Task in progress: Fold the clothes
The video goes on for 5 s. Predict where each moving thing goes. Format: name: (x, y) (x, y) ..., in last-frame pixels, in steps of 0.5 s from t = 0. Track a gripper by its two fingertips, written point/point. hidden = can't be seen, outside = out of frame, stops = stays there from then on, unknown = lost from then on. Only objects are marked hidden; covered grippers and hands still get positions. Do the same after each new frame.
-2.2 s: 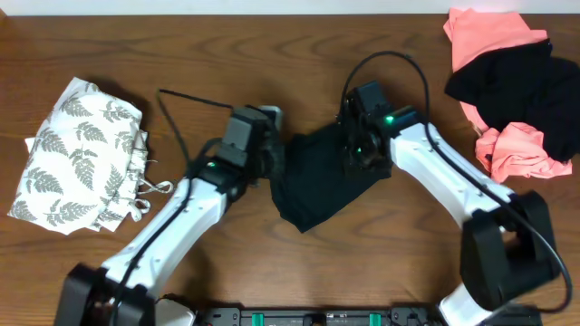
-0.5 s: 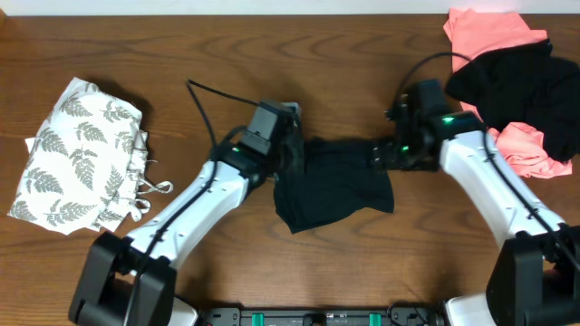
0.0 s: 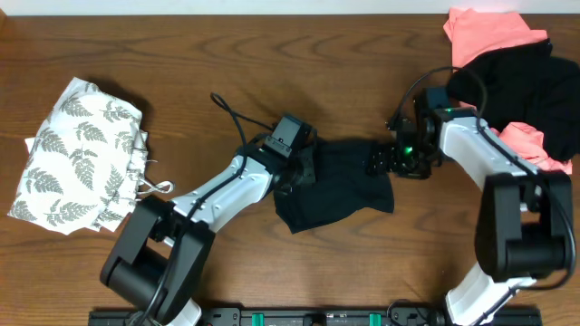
small black garment: (330, 180) (329, 179) (329, 179) (340, 177) (376, 169) (378, 165) (363, 165) (357, 167) stops
robot's left gripper: (303, 175)/(312, 174) (302, 177)/(312, 175) (302, 176)/(312, 175) (302, 176)/(312, 175) (301, 176)/(313, 174) (299, 178)/(312, 177) (295, 176)/(308, 174) (277, 158)/(290, 156) (275, 159)/(289, 157) (303, 150)/(313, 150) (313, 166)/(324, 168)
robot's right gripper: (369, 173)/(395, 175) (362, 168)/(376, 170) (363, 169)/(364, 169) (379, 170)/(379, 170) (422, 152)/(422, 152) (404, 153)/(404, 153) (372, 154)/(372, 154) (335, 164)/(355, 161) (335, 156)/(353, 153) (364, 146)/(364, 146) (337, 122)/(337, 122)

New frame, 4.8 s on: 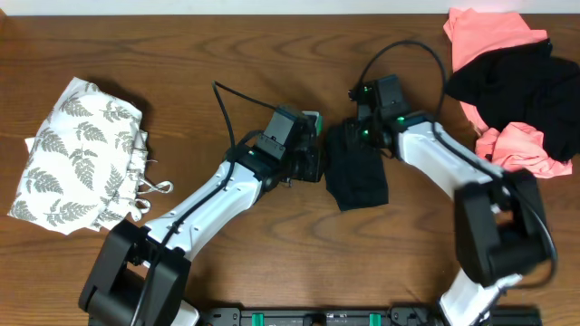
small black garment: (356, 166) (355, 166) (355, 166) (355, 166) (355, 166) (355, 166) (351, 162) (346, 158) (340, 153) (335, 149) (333, 147)
robot's left gripper: (316, 162)/(327, 164) (319, 154)/(330, 156) (329, 139)/(339, 142) (329, 144)/(338, 147) (318, 138)/(328, 141) (325, 134)/(334, 137) (330, 149)/(340, 152) (299, 114)/(309, 116) (281, 135)/(307, 134) (284, 142)/(309, 131) (281, 152)/(301, 141)
robot's right gripper: (347, 132)/(347, 132) (368, 122)/(369, 122) (370, 163)/(370, 163) (359, 187)/(359, 187) (365, 207)/(365, 207) (363, 176)/(363, 176) (360, 193)/(360, 193) (369, 209)/(369, 209) (367, 175)/(398, 174) (364, 142)/(364, 142) (356, 143)/(356, 143)

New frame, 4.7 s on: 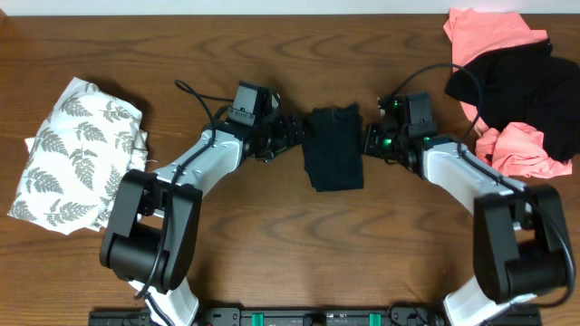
small black garment: (333, 147) (333, 147) (334, 147) (336, 149) (323, 134) (236, 112) (110, 99) (79, 128) (84, 142) (84, 144) (84, 147)
robot's left gripper: (287, 144)/(309, 133) (284, 149)/(303, 138) (306, 149)/(323, 139) (321, 157)/(332, 150) (320, 147)/(321, 146) (281, 84)/(282, 84) (107, 86)/(108, 85) (67, 128)/(67, 127) (78, 171)/(75, 137) (15, 157)/(15, 120) (178, 124)/(209, 112)
robot's right gripper: (359, 140)/(359, 140) (356, 143)/(356, 143) (356, 144)/(356, 144) (356, 144)/(356, 144) (367, 142)/(368, 142) (395, 125)/(396, 125) (395, 135)/(395, 135) (395, 138)/(395, 138) (396, 140)/(396, 140) (395, 140)/(396, 140) (403, 138)/(423, 143)

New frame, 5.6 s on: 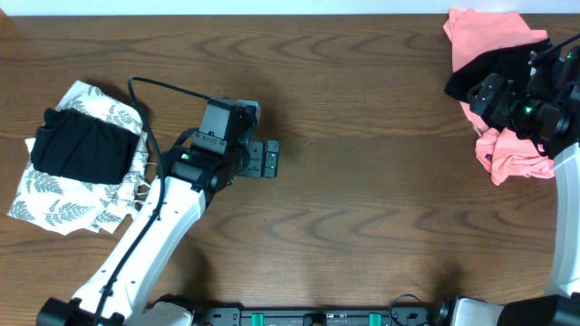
robot's left gripper: (232, 148)/(275, 154) (228, 147)/(272, 154) (228, 147)/(272, 154) (228, 147)/(272, 154) (228, 147)/(272, 154) (228, 147)/(272, 154) (228, 147)/(272, 154) (228, 147)/(272, 154) (170, 177)/(219, 179) (167, 197)/(215, 199) (170, 195)/(217, 198)
robot's right gripper: (472, 92)/(512, 113) (461, 98)/(499, 121) (460, 98)/(495, 123) (438, 114)/(495, 93) (415, 204)/(464, 182) (399, 216)/(444, 198) stops

